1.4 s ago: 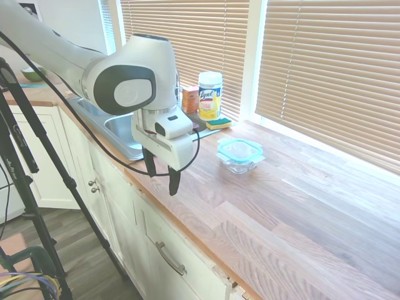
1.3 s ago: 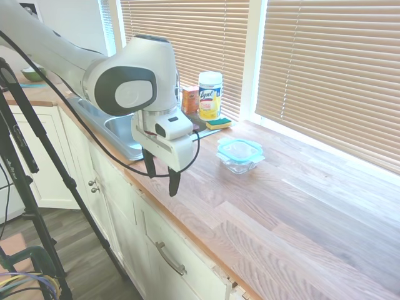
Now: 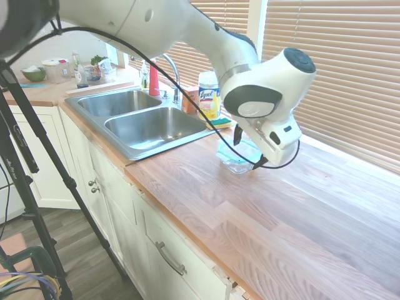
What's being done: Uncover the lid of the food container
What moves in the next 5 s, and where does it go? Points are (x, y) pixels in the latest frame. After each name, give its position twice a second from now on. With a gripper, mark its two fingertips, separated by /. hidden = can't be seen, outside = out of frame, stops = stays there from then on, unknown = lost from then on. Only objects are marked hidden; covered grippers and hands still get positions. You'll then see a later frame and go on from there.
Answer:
clear lid with teal rim: (240, 150) (240, 150) (240, 150) (240, 150) (240, 149) (238, 145) (237, 141) (230, 136) (213, 130) (183, 142) (166, 149)
gripper: (253, 167)/(237, 147) (264, 173)/(252, 151) (259, 173)/(249, 150) (255, 177)/(247, 153) (258, 173)/(250, 150) (255, 166)/(250, 155) (253, 153)/(252, 151) (245, 124)/(245, 124) (211, 112)/(211, 112) (165, 141)/(165, 141) (156, 147)/(156, 147)

